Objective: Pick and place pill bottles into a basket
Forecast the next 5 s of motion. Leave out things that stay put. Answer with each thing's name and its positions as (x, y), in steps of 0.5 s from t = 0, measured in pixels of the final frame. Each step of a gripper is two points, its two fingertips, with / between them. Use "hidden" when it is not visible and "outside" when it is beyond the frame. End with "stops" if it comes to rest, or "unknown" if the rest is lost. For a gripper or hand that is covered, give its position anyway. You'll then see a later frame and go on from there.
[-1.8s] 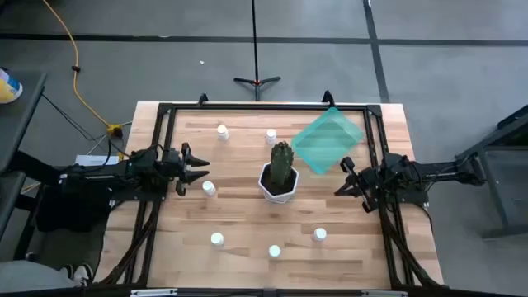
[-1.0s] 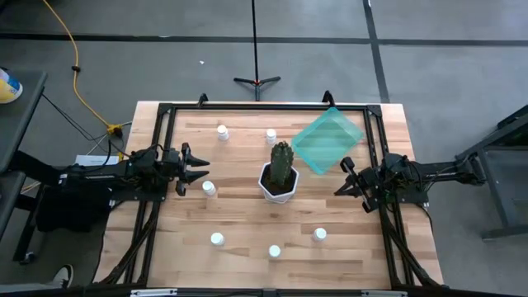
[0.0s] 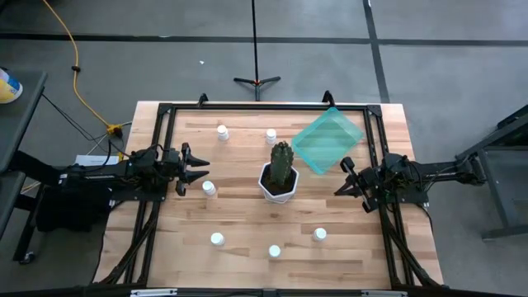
robot's left gripper: (210, 164)/(209, 174) (210, 164)/(209, 174) (210, 164)/(209, 174) (210, 164)/(209, 174) (210, 164)/(209, 174) (210, 164)/(209, 174) (210, 164)/(209, 171) (210, 164)/(209, 171) (207, 156)/(206, 159) (206, 153)/(206, 157) (205, 149)/(206, 153)
robot's right gripper: (335, 194)/(335, 194) (335, 194)/(335, 194) (335, 194)/(335, 194) (335, 194)/(335, 194) (333, 190)/(333, 190) (328, 169)/(328, 169) (329, 165)/(329, 165) (329, 158)/(329, 158) (332, 157)/(332, 157) (344, 157)/(341, 148) (335, 171)/(332, 162)

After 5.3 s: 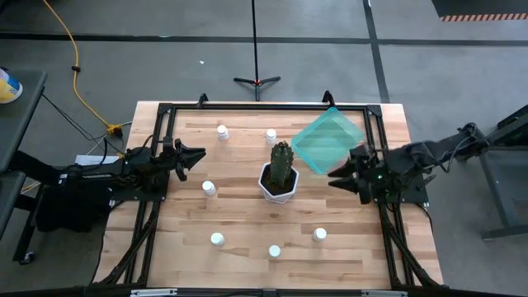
robot's right gripper: (328, 185)/(327, 178) (319, 216)/(317, 207) (326, 242)/(328, 233) (327, 243)/(329, 233) (317, 237)/(320, 228) (316, 235)/(320, 216) (316, 239)/(318, 219) (318, 243)/(320, 224) stops

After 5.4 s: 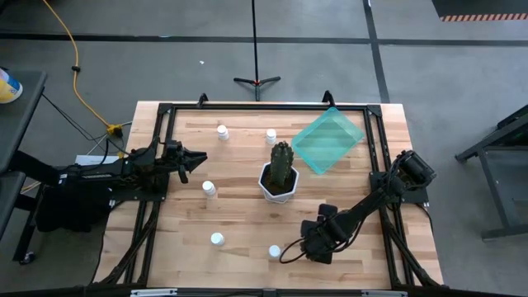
robot's right gripper: (319, 239)/(321, 229) (327, 231)/(329, 222) (323, 203)/(327, 194) (328, 167)/(333, 158) (327, 135)/(332, 128) (339, 112)/(347, 107) (337, 118)/(343, 113) (337, 111)/(343, 106) (333, 115)/(339, 111) (331, 120)/(337, 115) (330, 125)/(336, 120)

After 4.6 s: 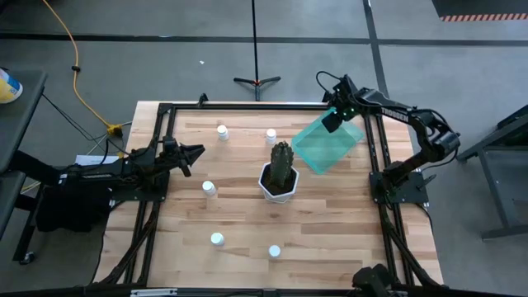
robot's right gripper: (331, 120)/(337, 115) (330, 125)/(336, 121) (332, 127)/(337, 122) (331, 128)/(338, 121) (327, 117)/(334, 110) (314, 111)/(318, 103) (317, 102)/(321, 94) (322, 96)/(325, 85) (335, 107)/(334, 93) (349, 153)/(338, 139) (330, 204)/(319, 193)

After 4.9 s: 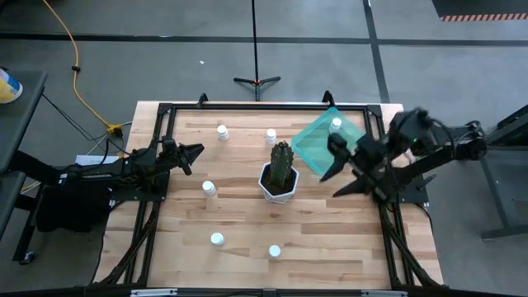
robot's right gripper: (334, 195)/(322, 183) (313, 238)/(308, 228) (294, 251)/(292, 239) (281, 261)/(277, 243) (276, 260)/(270, 243) (274, 260)/(268, 243) (274, 261)/(268, 247) (273, 258)/(268, 245) (274, 257)/(270, 246) (274, 255)/(272, 246) (277, 246)/(275, 237)

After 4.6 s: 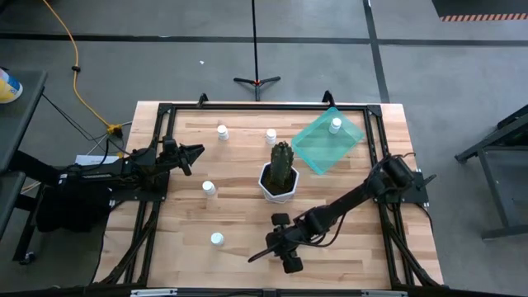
white pill bottle: hidden hidden (288, 212) (325, 166) (337, 132) (332, 117) (326, 117) (324, 127) stops
robot's right gripper: (275, 253)/(273, 244) (277, 245)/(275, 237) (287, 217)/(285, 207) (323, 171)/(325, 162) (332, 139)/(336, 131) (328, 121)/(331, 113) (322, 120)/(324, 114) (318, 131)/(321, 125) stops

